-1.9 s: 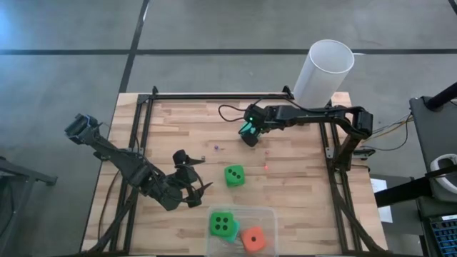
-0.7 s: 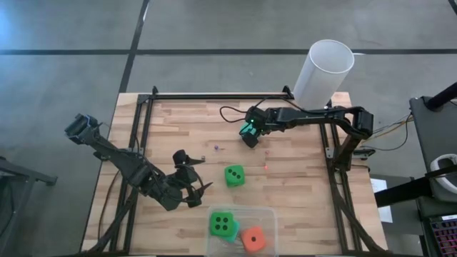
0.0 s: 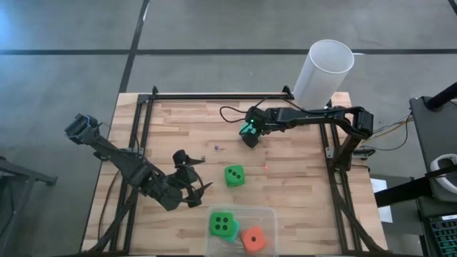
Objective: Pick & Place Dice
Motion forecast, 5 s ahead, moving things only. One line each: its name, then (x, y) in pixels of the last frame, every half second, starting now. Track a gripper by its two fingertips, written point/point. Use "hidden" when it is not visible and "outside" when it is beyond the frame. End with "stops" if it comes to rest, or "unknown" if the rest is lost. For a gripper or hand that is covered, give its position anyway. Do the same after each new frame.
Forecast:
teal die: (249, 131) (249, 131) (250, 130) (251, 129) (253, 131) (256, 137) (258, 141) (259, 141) (260, 140) (260, 140) (261, 152)
robot's right gripper: (248, 135)/(257, 125) (248, 135)/(257, 125) (248, 135)/(257, 125) (249, 133)/(257, 123) (251, 134)/(259, 123) (255, 144)/(263, 130) (259, 148)/(266, 134) (260, 148)/(267, 134) (261, 147)/(269, 133) (261, 147)/(268, 133) (262, 151)/(269, 136)

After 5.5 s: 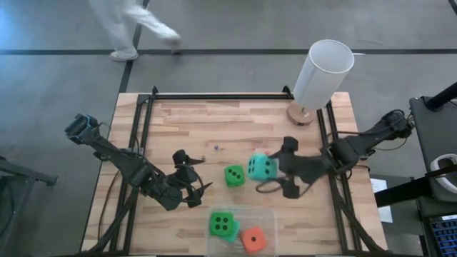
teal die: (262, 167) (268, 197) (261, 212) (256, 230) (256, 229) (256, 227) stops
robot's right gripper: (267, 177)/(268, 159) (277, 205)/(273, 185) (270, 221)/(265, 202) (265, 238)/(259, 218) (266, 239)/(258, 216) (266, 240)/(258, 215) (261, 228)/(254, 203) (248, 195)/(245, 171) (249, 179)/(247, 157) (251, 171)/(250, 150) (245, 168)/(243, 148)

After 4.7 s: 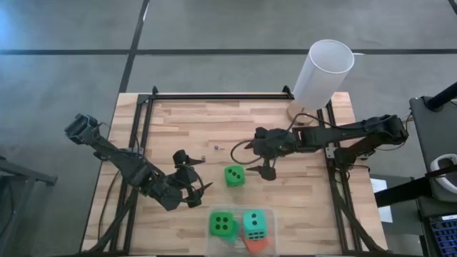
robot's right gripper: (247, 169)/(245, 150) (244, 168)/(243, 148) (242, 170)/(240, 150) (244, 175)/(240, 155) (240, 175)/(237, 156) (235, 180)/(231, 162) (235, 183)/(230, 165) (239, 181)/(235, 163) stops

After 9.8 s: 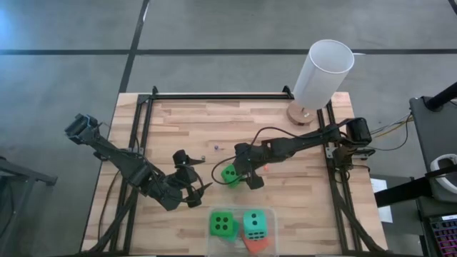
green die: (232, 176) (232, 176) (232, 176) (232, 176) (232, 176) (232, 176) (232, 176) (232, 176) (231, 174) (236, 166) (250, 182)
robot's right gripper: (239, 180)/(234, 165) (239, 180)/(234, 165) (239, 180)/(234, 165) (239, 180)/(234, 165) (239, 180)/(234, 165) (239, 180)/(234, 165) (239, 180)/(234, 165) (239, 180)/(234, 165) (239, 179)/(234, 164) (245, 172)/(240, 155) (263, 187)/(254, 169)

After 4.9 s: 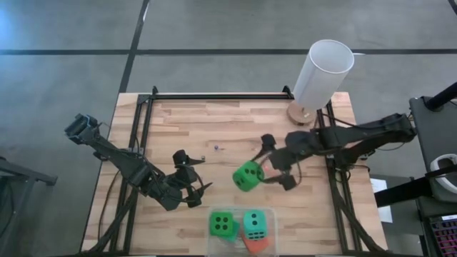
green die: (248, 176) (261, 206) (261, 224) (259, 231) (257, 233) (253, 222) (252, 218) (253, 220) (253, 220) (247, 216) (242, 213)
robot's right gripper: (260, 181)/(251, 163) (274, 209)/(261, 191) (276, 227)/(261, 210) (272, 238)/(256, 221) (272, 236)/(257, 219) (261, 218)/(249, 200) (264, 222)/(252, 204) (266, 222)/(253, 204) (266, 222)/(253, 204) (262, 218)/(252, 200) (264, 218)/(253, 200)

